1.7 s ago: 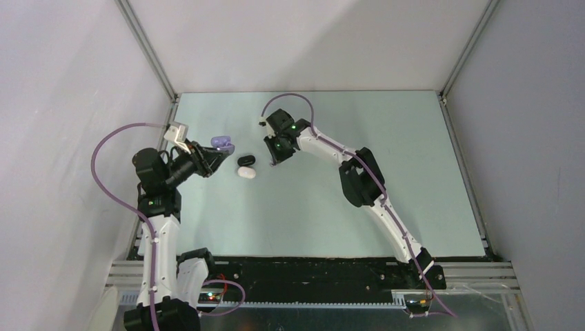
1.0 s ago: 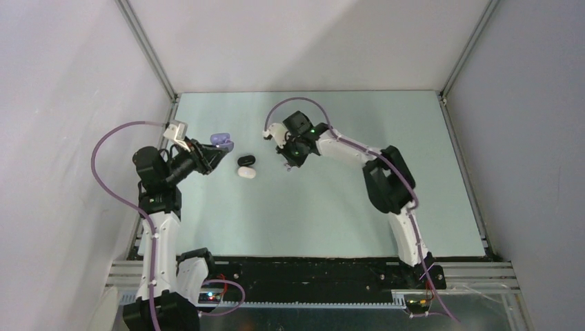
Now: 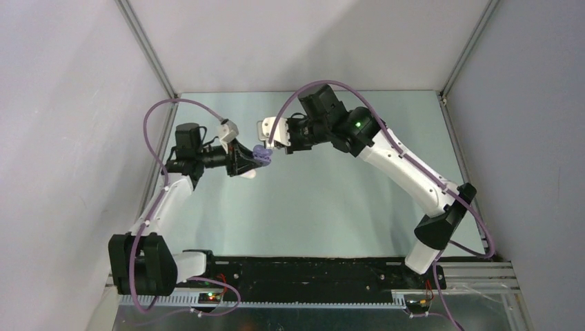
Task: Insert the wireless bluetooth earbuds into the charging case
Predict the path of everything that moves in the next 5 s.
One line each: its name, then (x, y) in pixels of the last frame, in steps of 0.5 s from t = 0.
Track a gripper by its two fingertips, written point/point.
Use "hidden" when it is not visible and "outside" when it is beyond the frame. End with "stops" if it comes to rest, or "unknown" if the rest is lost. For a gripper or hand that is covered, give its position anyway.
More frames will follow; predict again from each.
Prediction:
purple charging case: (262, 155) (265, 156) hidden hidden hidden hidden hidden hidden hidden (270, 144) (263, 134)
small purple earbud: hidden hidden hidden hidden hidden hidden hidden hidden hidden (272, 148) (264, 138)
robot's left gripper: (260, 158)/(262, 163) (264, 158)/(265, 164) (264, 152)/(265, 157) (264, 150)/(266, 155) (264, 150)/(266, 155) (264, 149)/(266, 154) (264, 149)/(266, 154) (265, 149)/(266, 154) (265, 148)/(267, 153) (268, 149)/(270, 155) (261, 138)/(265, 144)
robot's right gripper: (281, 140)/(281, 140) (280, 149)/(280, 149) (274, 150)/(274, 150) (266, 142)/(266, 142) (264, 142)/(264, 142) (265, 142)/(265, 142) (264, 142)/(264, 142) (266, 147)/(265, 141) (266, 150)/(265, 130) (288, 124)/(303, 102) (269, 136)/(284, 121)

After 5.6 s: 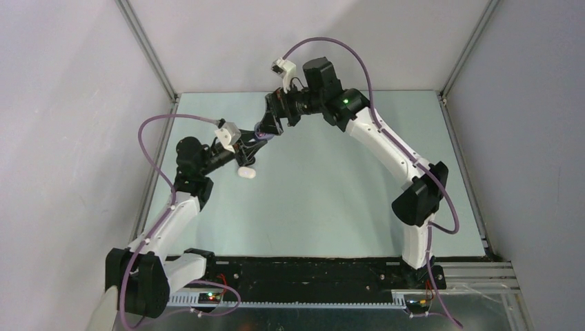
purple charging case: (263, 132) (263, 132) (263, 132) (265, 134) (268, 137) (269, 137) (267, 134) (269, 136) (273, 140) (275, 138) (278, 136)
small purple earbud: (265, 135) hidden hidden (269, 139) (271, 140) (271, 139) hidden hidden (276, 146) hidden hidden
robot's left gripper: (263, 134)/(267, 140) (263, 134)/(268, 140) (263, 135)/(268, 141) (264, 137)/(268, 143) (267, 139)/(270, 146) (267, 139)/(271, 146) (267, 138)/(271, 144) (267, 137)/(270, 142) (271, 144)/(274, 150) (274, 141)/(276, 147) (276, 136)/(279, 139)
robot's right gripper: (258, 130)/(272, 117) (261, 135)/(278, 123) (261, 136)/(277, 124) (263, 137)/(278, 125) (270, 131)/(285, 120) (270, 132)/(285, 121) (268, 135)/(283, 122) (266, 138)/(282, 124) (283, 145)/(288, 124) (273, 160)/(271, 132) (293, 151)/(302, 123)

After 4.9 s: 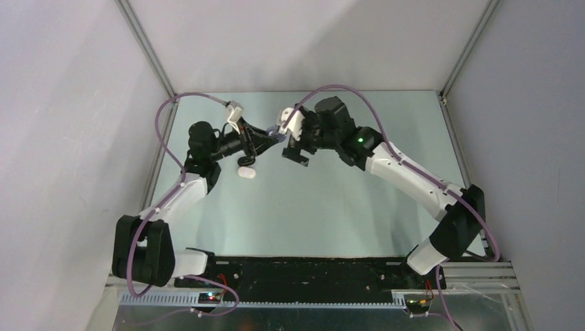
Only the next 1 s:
purple charging case: (276, 133) (297, 157) (308, 174)
robot's left gripper: (275, 136)/(278, 139) (294, 159)/(297, 159) (305, 176)/(309, 176)
robot's right gripper: (287, 153)/(294, 124) (335, 158)/(352, 140) (338, 162)/(356, 145)

